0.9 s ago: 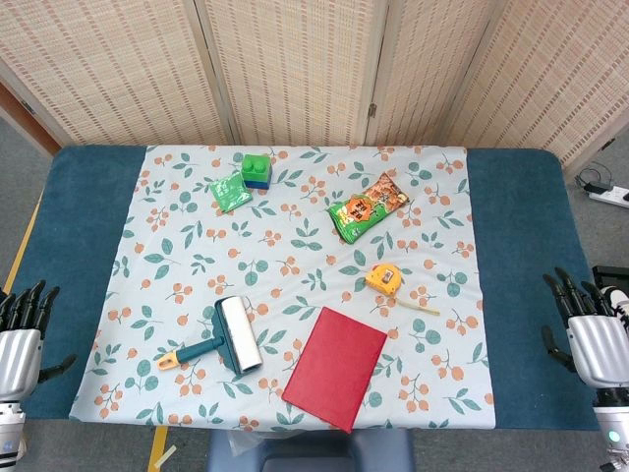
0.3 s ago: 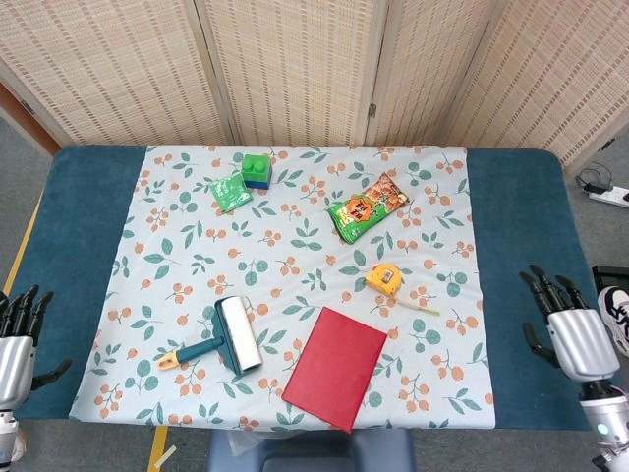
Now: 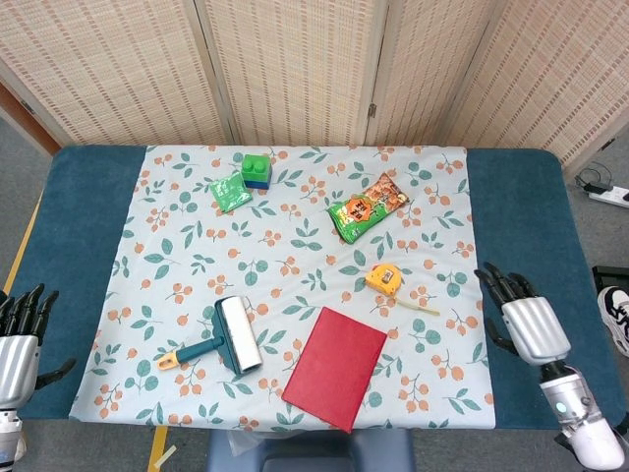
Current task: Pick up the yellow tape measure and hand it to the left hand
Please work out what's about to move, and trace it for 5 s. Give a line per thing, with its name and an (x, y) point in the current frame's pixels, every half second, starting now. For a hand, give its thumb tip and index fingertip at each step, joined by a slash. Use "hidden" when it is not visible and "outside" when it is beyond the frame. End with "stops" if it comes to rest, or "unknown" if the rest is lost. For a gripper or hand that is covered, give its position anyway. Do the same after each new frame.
yellow tape measure: (383, 279) (383, 279) (383, 279) (386, 276) (387, 274) (387, 274) (387, 275) (375, 274) (337, 277) (292, 285) (276, 280)
left robot hand: (75, 359)/(57, 291) (73, 360)/(54, 292) (70, 361)/(49, 293) (67, 361)/(46, 293) (66, 362)/(45, 294) (65, 365)/(43, 296) (64, 366)/(42, 297) (86, 349)/(64, 280) (154, 312)/(139, 240) (225, 294)/(224, 220) (253, 299)/(259, 227)
right robot hand: (486, 319)/(475, 270) (418, 305)/(407, 253) (384, 297)/(373, 245) (388, 291)/(379, 240) (391, 289)/(379, 240) (389, 290)/(375, 248) (390, 291)/(378, 255) (376, 289)/(368, 256) (336, 293)/(331, 258) (292, 304)/(286, 265) (276, 298)/(270, 259)

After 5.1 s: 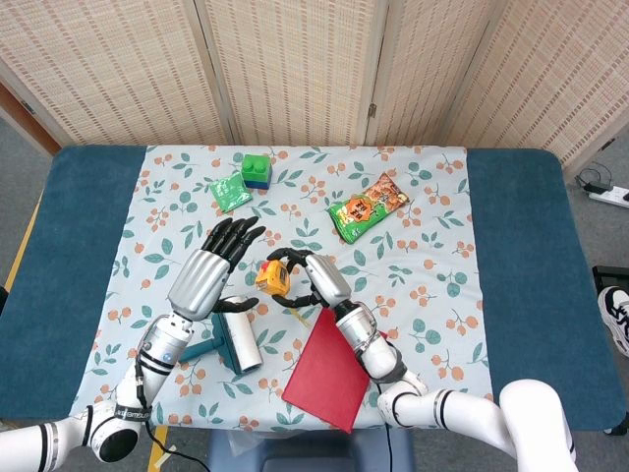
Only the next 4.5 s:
yellow tape measure: (273, 278) (275, 277) (277, 277) (278, 276) (282, 273) (283, 272) (284, 269) (294, 267) (327, 270) (359, 275)
left robot hand: (258, 300)/(264, 228) (272, 297)/(280, 226) (275, 293)/(283, 222) (274, 287)/(281, 222) (270, 280)/(277, 222) (269, 276)/(276, 248) (268, 273)/(269, 264) (258, 266)/(259, 259) (228, 252)/(230, 246) (204, 243)/(207, 237)
right robot hand: (273, 296)/(268, 258) (275, 295)/(271, 257) (277, 295)/(272, 257) (277, 294)/(273, 256) (280, 291)/(276, 253) (281, 289)/(277, 252) (282, 287)/(278, 250) (293, 285)/(289, 247) (327, 287)/(324, 250) (359, 292)/(355, 255)

